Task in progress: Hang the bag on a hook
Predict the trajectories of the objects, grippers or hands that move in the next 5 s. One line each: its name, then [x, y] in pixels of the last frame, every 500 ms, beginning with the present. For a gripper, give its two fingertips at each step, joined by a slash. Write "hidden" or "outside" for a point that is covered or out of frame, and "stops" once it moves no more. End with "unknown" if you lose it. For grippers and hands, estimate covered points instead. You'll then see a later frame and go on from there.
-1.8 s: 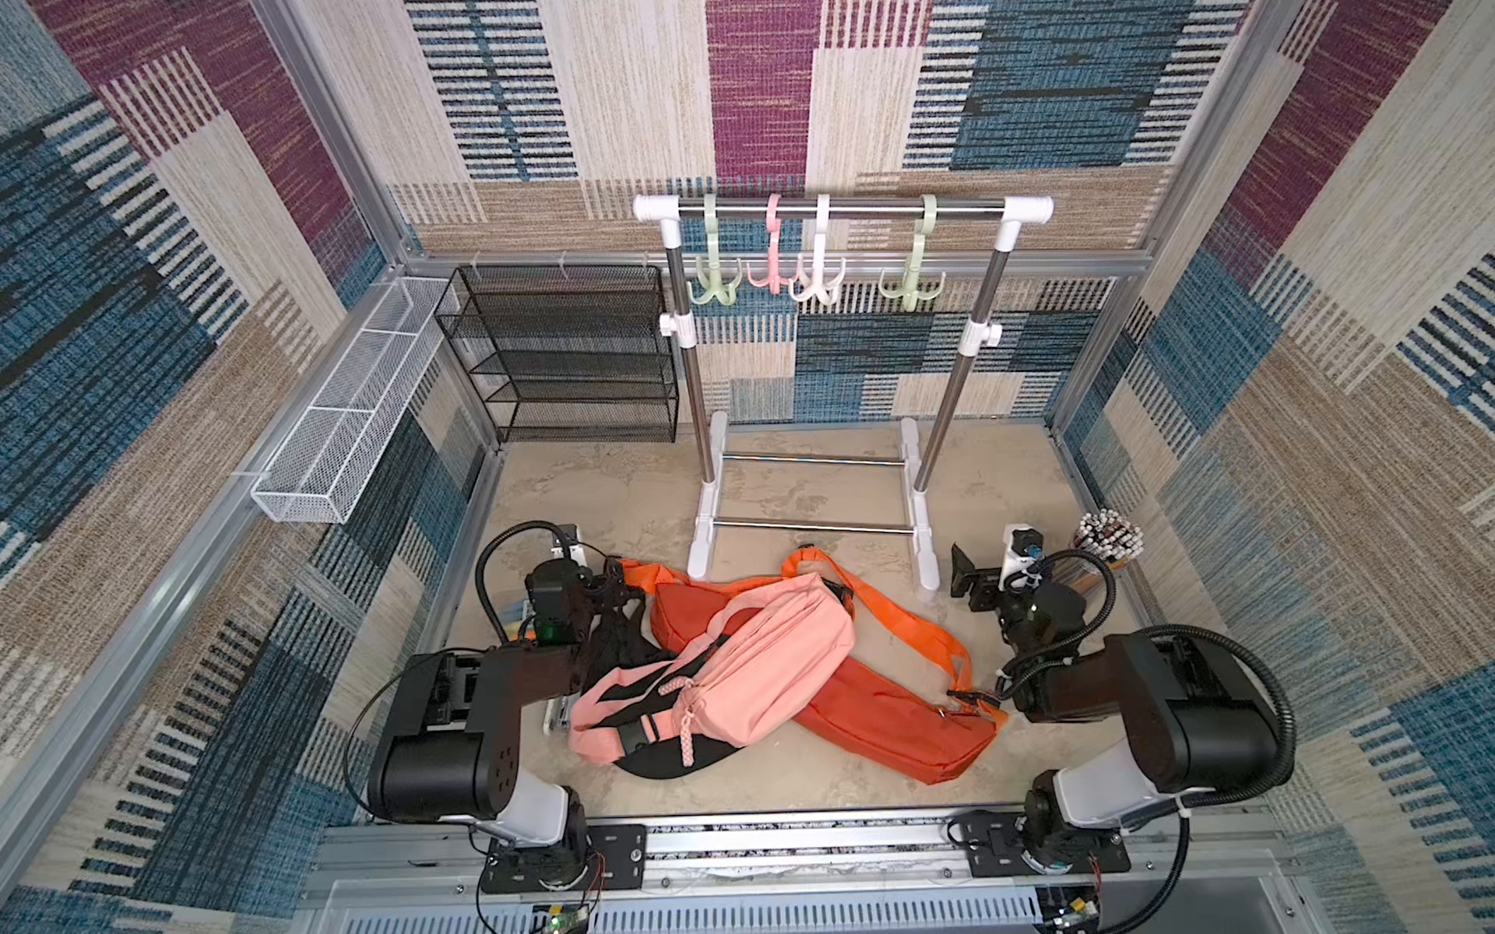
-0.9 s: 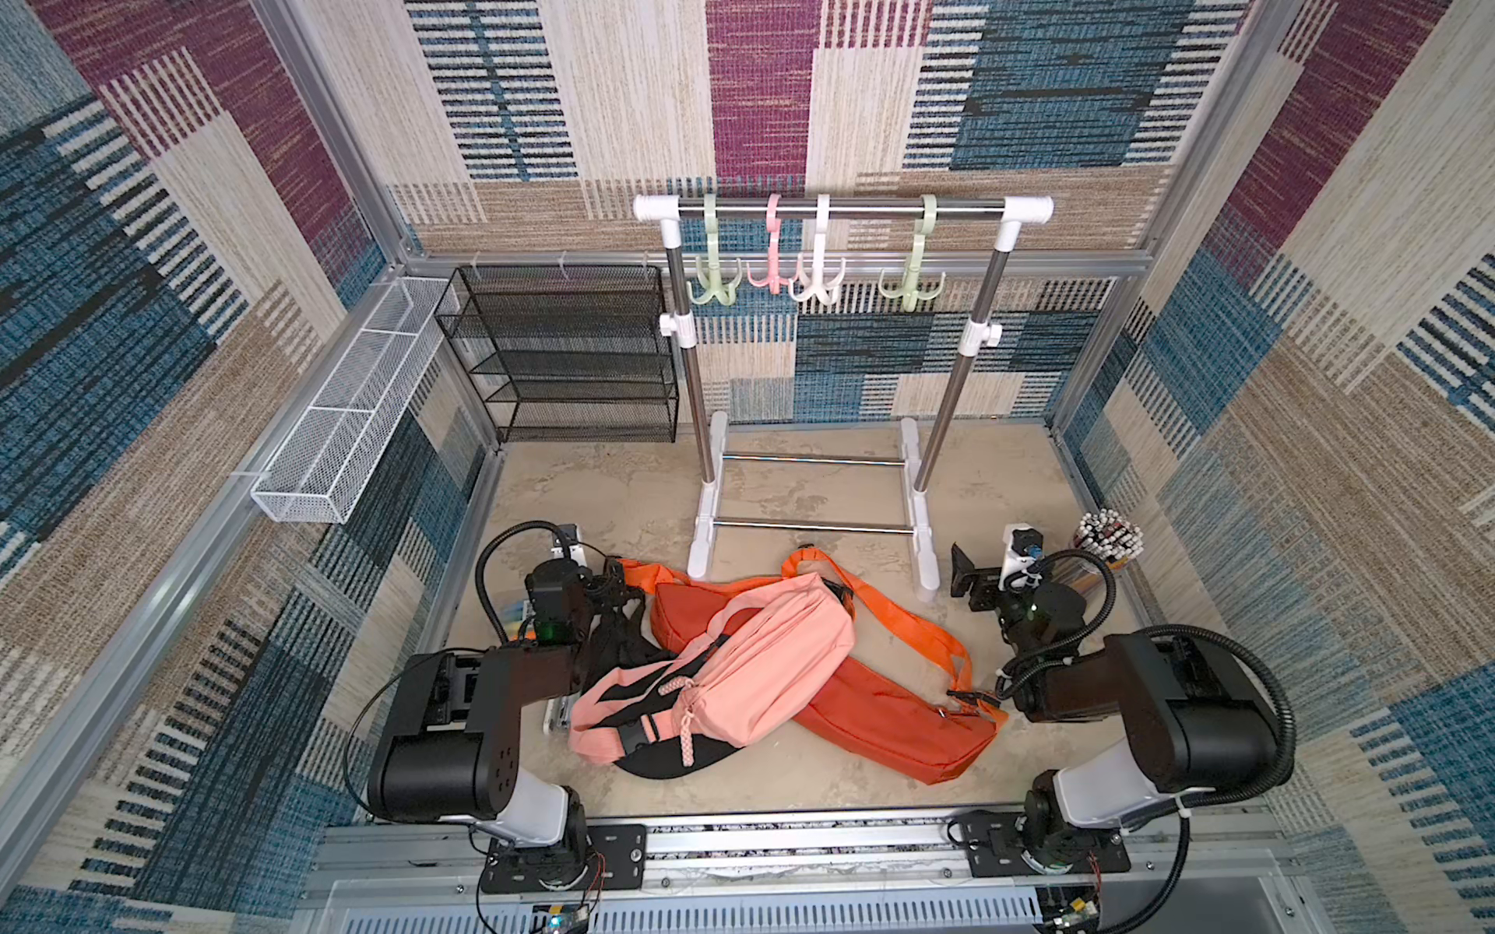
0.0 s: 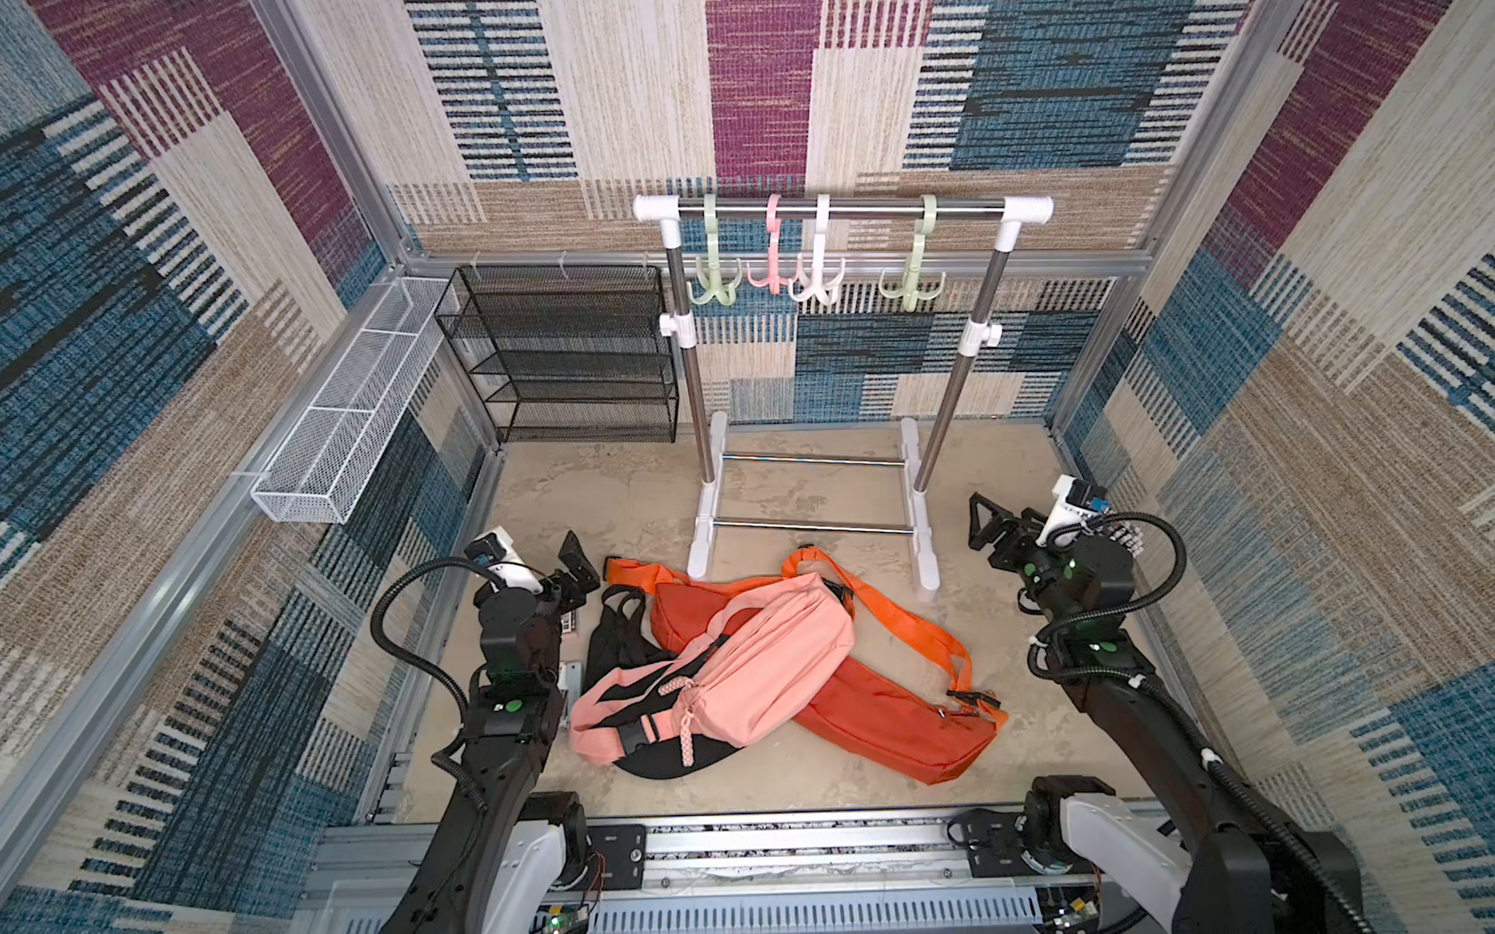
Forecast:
pink sling bag: [736, 670] [736, 670] [736, 670] [738, 672] [741, 668] [747, 664] [755, 665] [759, 664] [769, 628] [802, 560] [864, 471]
robot's left gripper: [513, 562]/[573, 535] [542, 541]/[592, 520] [560, 543]/[607, 524] [568, 546]/[614, 528] [609, 552]/[650, 543] [693, 589]/[738, 608] [685, 586]/[698, 591] [708, 540]/[710, 541] [721, 533]/[723, 534] [813, 445]/[814, 446] [881, 354]/[883, 355]
robot's right gripper: [972, 498]/[1020, 511] [805, 576]/[841, 544] [751, 633]/[775, 595] [738, 622]/[755, 596] [744, 573]/[746, 571] [745, 542]/[748, 539] [752, 552]/[755, 549] [760, 579]/[779, 561] [785, 539]/[791, 535] [848, 423]/[850, 423] [918, 353]/[920, 352]

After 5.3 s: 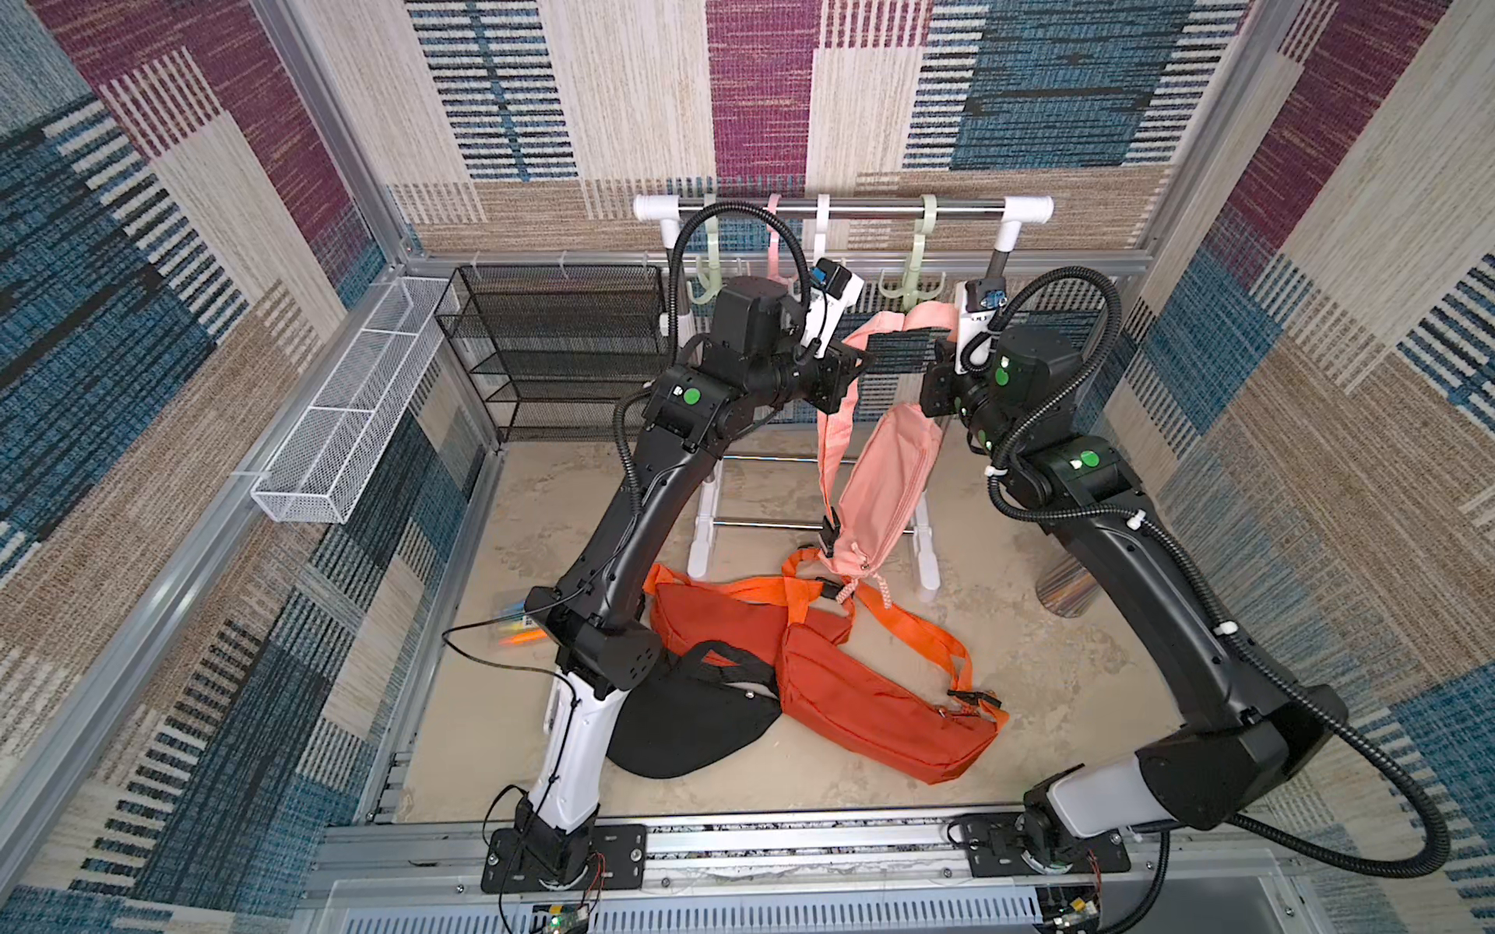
pink sling bag: [881, 462] [876, 446] stops
robot's left gripper: [873, 360]/[875, 361] [879, 344]/[881, 344] [872, 351]/[873, 351] [873, 372]/[875, 372] [846, 386]/[884, 394] [786, 395]/[834, 413] [672, 454]/[724, 460] [663, 479]/[714, 483] [671, 492]/[720, 499] [692, 513]/[735, 523] [691, 514]/[735, 525]
robot's right gripper: [936, 344]/[937, 344] [936, 315]/[937, 315] [917, 328]/[919, 328] [898, 361]/[910, 359] [887, 387]/[950, 375] [852, 482]/[905, 457] [854, 625]/[897, 613] [861, 623]/[903, 615] [877, 604]/[881, 603] [848, 597]/[886, 586] [855, 590]/[862, 588]

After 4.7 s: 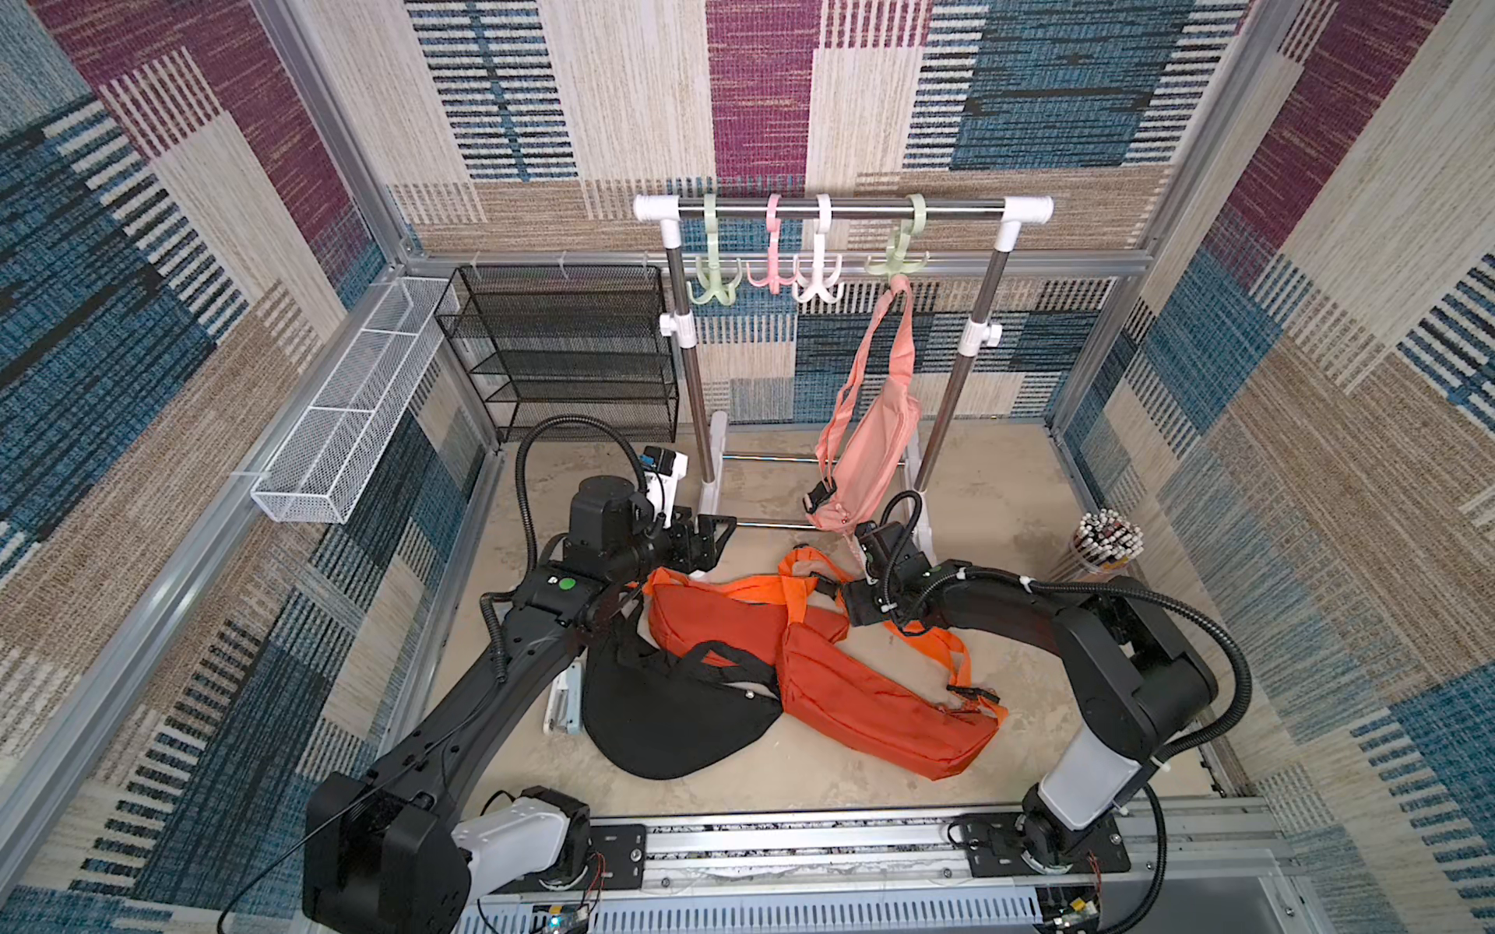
orange sling bag: [890, 689] [888, 684] [880, 672] [880, 668] [879, 668] [877, 668] [860, 657] [837, 642] [795, 567] [764, 481] [756, 473]
robot's left gripper: [691, 513]/[735, 523] [703, 520]/[742, 534] [798, 553]/[825, 589] [781, 518]/[810, 549] [785, 508]/[816, 541] [785, 513]/[813, 557] [809, 504]/[811, 507] [795, 492]/[797, 495] [774, 423]/[777, 426] [763, 369]/[766, 371] [733, 350]/[736, 351]
robot's right gripper: [847, 604]/[885, 593] [861, 583]/[862, 582] [845, 533]/[846, 532] [838, 550]/[840, 550] [825, 559]/[827, 558] [825, 563]/[827, 562] [820, 571]/[827, 565] [830, 586]/[851, 574] [818, 476]/[820, 475] [772, 362]/[774, 362] [817, 359]/[819, 358]

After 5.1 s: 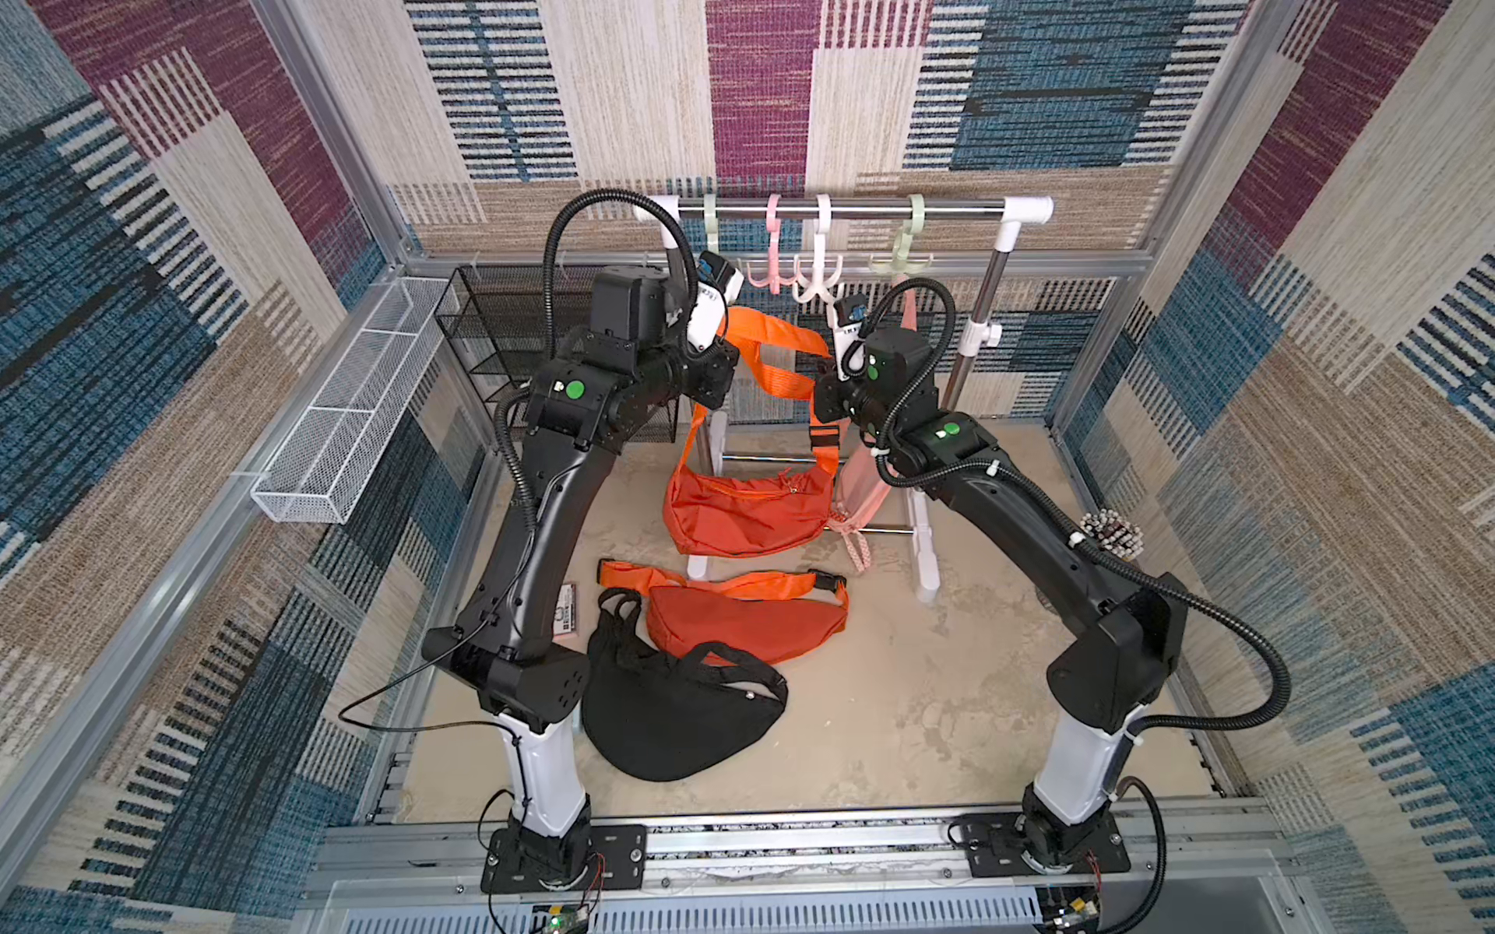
orange sling bag: [755, 472] [766, 479] [752, 476] [778, 463] [798, 443] [794, 423] [794, 434] [797, 420] [790, 406] stops
white hook: [818, 259] [818, 259] [818, 259] [818, 259] [818, 259] [816, 256] [806, 238] [780, 238] stops
robot's left gripper: [736, 349]/[739, 351] [758, 329]/[761, 330] [764, 328]/[767, 329] [766, 324]/[769, 325] [771, 320]/[774, 321] [774, 308]/[777, 309] [776, 320]/[779, 321] [780, 308]/[783, 309] [759, 292]/[762, 292] [762, 275]/[766, 275] [748, 275]/[751, 275]
robot's right gripper: [820, 363]/[822, 362] [799, 429]/[841, 410] [760, 450]/[810, 414] [801, 372]/[802, 372] [877, 294]/[879, 293] [870, 264]/[872, 264] [858, 287]/[860, 287] [862, 273]/[864, 273] [862, 259]/[864, 259] [866, 253]/[868, 253] [857, 263]/[859, 263]

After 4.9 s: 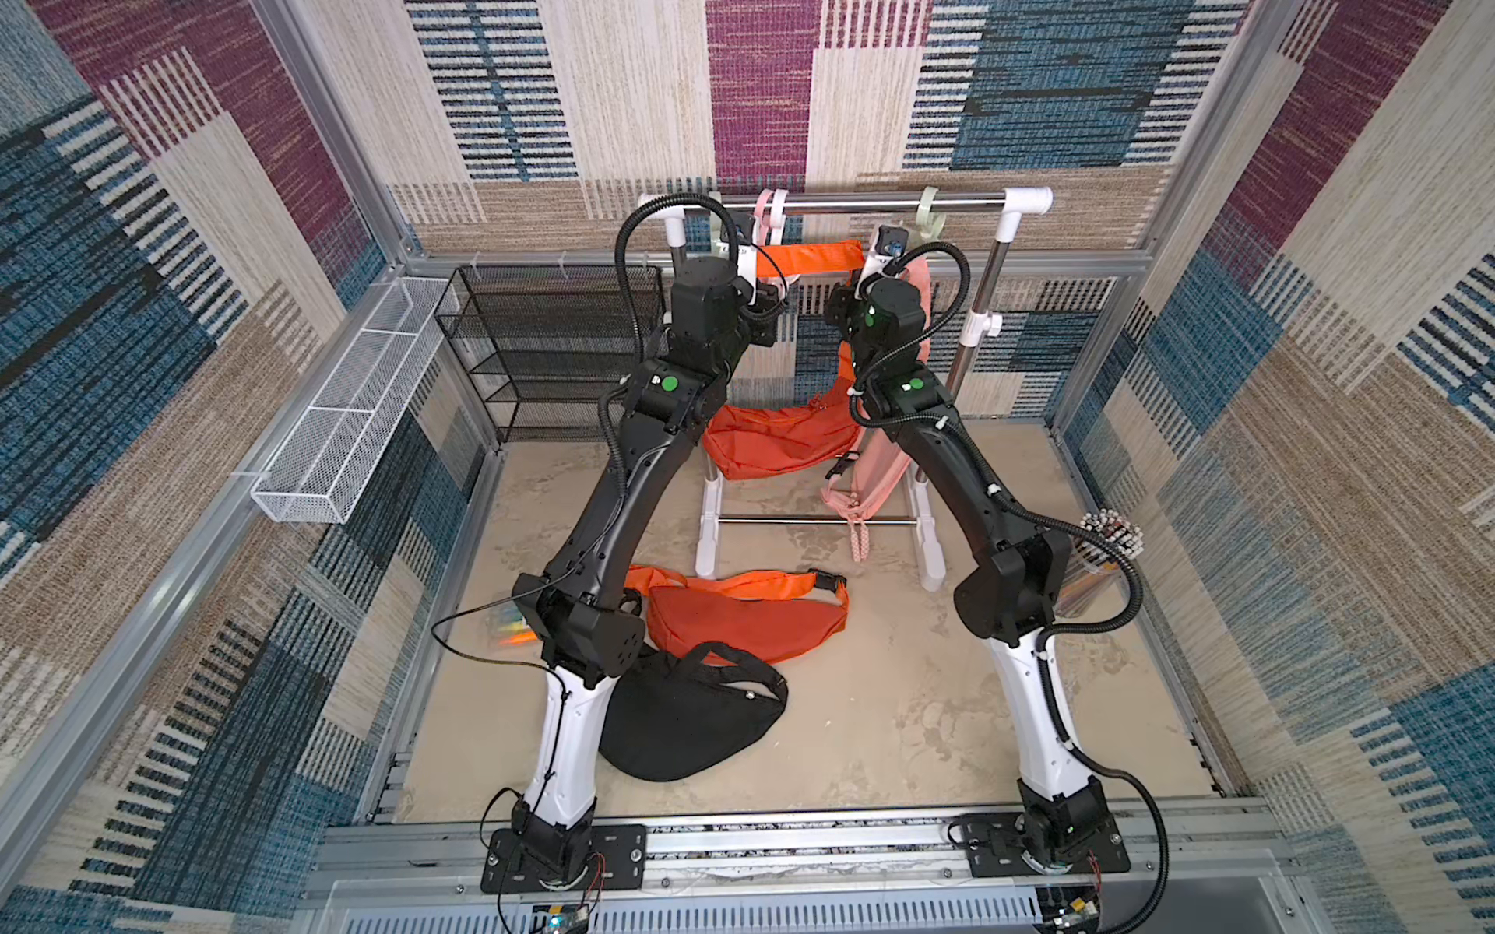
orange sling bag: [785, 402] [783, 416] [780, 430] [781, 435] [782, 440] [780, 441] [773, 428] [778, 421] [766, 423] [763, 416] [775, 423]
robot's left gripper: [751, 274]/[755, 275] [744, 289]/[747, 289] [760, 307]/[764, 308] [789, 321]/[792, 322] [772, 327]/[774, 327] [766, 348]/[768, 348] [768, 340]/[770, 339] [759, 322]/[761, 321] [747, 323]/[749, 322] [751, 327]/[753, 326] [775, 338]/[776, 337]
robot's right gripper: [860, 261]/[862, 262] [845, 278]/[847, 278] [831, 299]/[833, 299] [841, 304]/[842, 304] [814, 281]/[816, 281] [807, 303]/[808, 302] [814, 288]/[816, 288] [826, 268]/[827, 268] [820, 282]/[822, 282] [818, 280]/[820, 280] [836, 285]/[838, 285]

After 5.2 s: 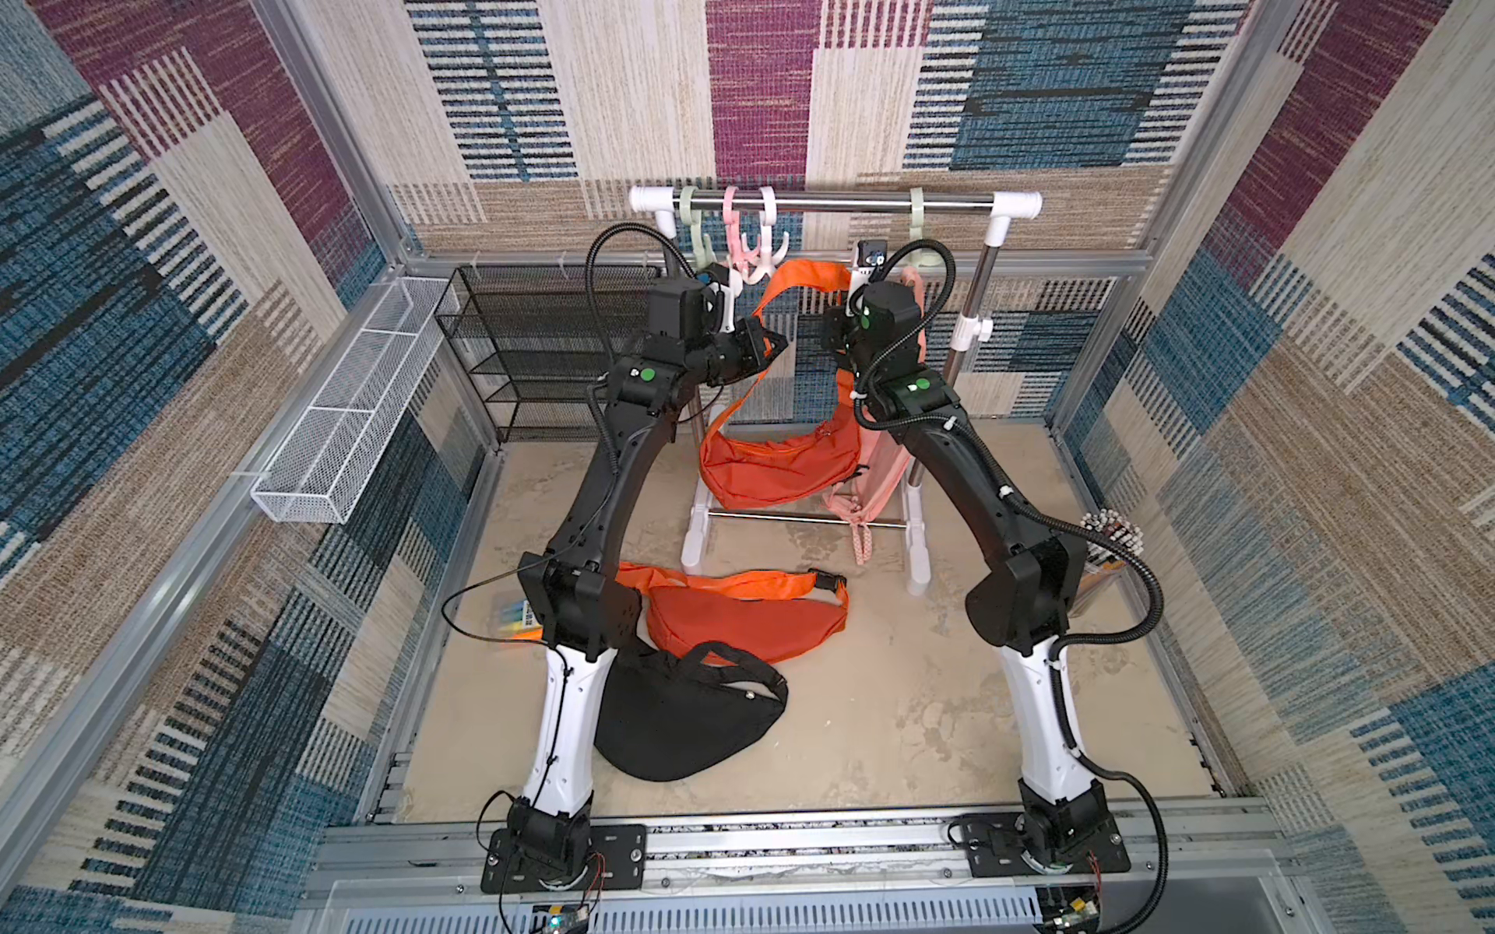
orange sling bag: [782, 430] [798, 432] [795, 411] [792, 403] [796, 392] [797, 385] [788, 382] [787, 402] [783, 425] stops
robot's left gripper: [785, 341]/[786, 340] [801, 349]/[803, 348] [762, 312]/[765, 311] [753, 300]/[756, 300] [757, 281]/[760, 281] [772, 252]/[775, 253] [747, 252]/[751, 253] [748, 288]/[751, 289] [740, 321]/[775, 326] [728, 349]/[781, 356] [625, 438]/[682, 435]
robot's right gripper: [844, 289]/[846, 289] [861, 292]/[862, 292] [859, 247]/[861, 247] [854, 246]/[855, 246] [854, 249]/[856, 249] [853, 253]/[855, 253] [849, 260]/[850, 260] [841, 275]/[843, 275] [796, 304]/[844, 294] [807, 354]/[864, 335] [795, 550]/[833, 529]

